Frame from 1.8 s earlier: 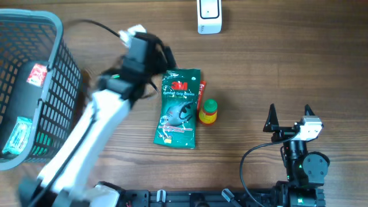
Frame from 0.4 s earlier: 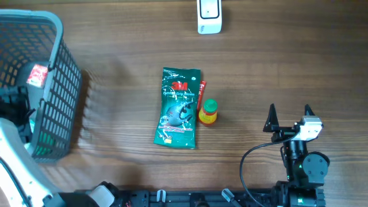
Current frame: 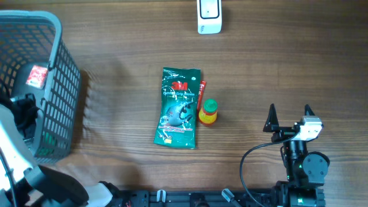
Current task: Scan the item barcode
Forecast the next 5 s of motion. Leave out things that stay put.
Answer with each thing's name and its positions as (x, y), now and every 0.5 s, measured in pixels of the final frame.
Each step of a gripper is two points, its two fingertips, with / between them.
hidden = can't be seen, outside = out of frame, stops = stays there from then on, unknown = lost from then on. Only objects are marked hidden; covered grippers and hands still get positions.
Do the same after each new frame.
small red packet: (37, 76) (36, 78) (36, 83) stops
white jar with green lid: hidden hidden hidden hidden hidden hidden hidden (33, 106) (98, 68) (162, 40) (211, 71)
robot's left gripper: (41, 142)/(35, 112) (46, 152)/(40, 125) (56, 161)/(51, 135) (57, 157)/(52, 134) (51, 151)/(48, 127) (57, 154)/(54, 128) (58, 149)/(56, 133) (15, 110)/(11, 89) (59, 50)/(62, 27) (158, 42)/(173, 30) (202, 71)/(219, 68)

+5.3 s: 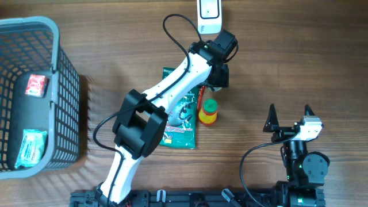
light teal wipes packet: (32, 148) (32, 148) (32, 148) hidden (32, 148) (32, 148) (32, 148) (33, 147) (26, 130) (12, 102) hidden
robot's left gripper: (206, 82)/(223, 82) (202, 84)/(221, 88) (195, 57)/(224, 64) (58, 39)/(90, 13) (4, 112)/(10, 76) (30, 145)/(31, 118) (30, 145)/(32, 122) (37, 141)/(38, 139) (8, 108)/(8, 108) outside (61, 74)/(61, 74)

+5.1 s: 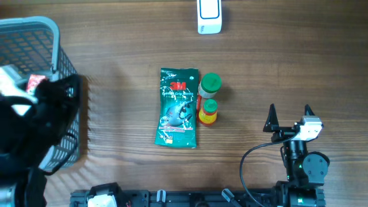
light teal wipes packet: hidden (60, 106) (60, 106) (60, 106) (60, 106) (62, 100) (69, 77) (115, 79) (155, 94) (171, 107) (171, 108)
robot's left gripper: (76, 79)/(76, 79) (10, 93)/(16, 52) (20, 114)/(14, 87) (37, 118)/(42, 94) (61, 116)/(65, 102) (58, 109)/(58, 109) (32, 77)/(32, 76) (120, 90)/(121, 90) (150, 94)/(151, 93) (165, 108)/(166, 107) (156, 115)/(170, 105)

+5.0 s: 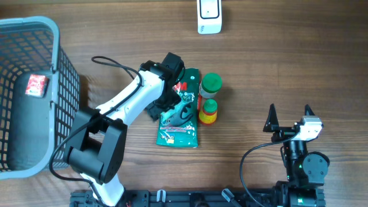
robot's left gripper: (156, 115)/(170, 105) (148, 119)/(171, 104) (144, 107)/(168, 89) (130, 81)/(157, 64) (104, 60)/(135, 45) (35, 45)/(68, 19) (0, 101)/(6, 64) (20, 108)/(23, 87) (22, 101)/(24, 85) (33, 98)/(35, 89) (37, 93)/(37, 93)

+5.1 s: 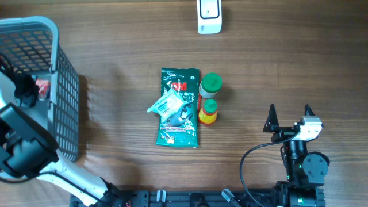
small red packet: (40, 89) (39, 91) (38, 93) (39, 93) (41, 93) (43, 94) (1, 55) (82, 67) (163, 79) (165, 84) (167, 87)
robot's left gripper: (36, 94)/(36, 94) outside (12, 97)/(19, 67) (34, 105)/(41, 79) (36, 103)/(43, 79) (40, 100)/(43, 90) outside (88, 40)/(98, 29) (155, 77)/(167, 74) (154, 88)/(180, 83) (135, 39)/(168, 28)

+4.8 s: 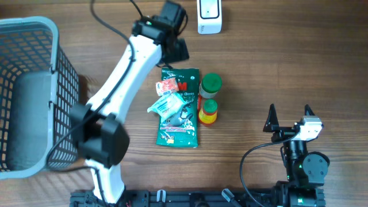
robot's left gripper: (150, 60)/(178, 53) (98, 3)/outside (20, 3)/outside outside/(23, 76) outside outside outside outside outside outside outside
robot's right gripper: (273, 105)/(305, 106) (273, 105)/(305, 106) (273, 105)/(305, 106) (273, 105)/(305, 106) (273, 105)/(305, 106) (273, 105)/(305, 106) (270, 105)/(298, 106) (249, 119)/(243, 126) (256, 117)/(255, 131) (270, 91)/(278, 121) (240, 88)/(251, 117)

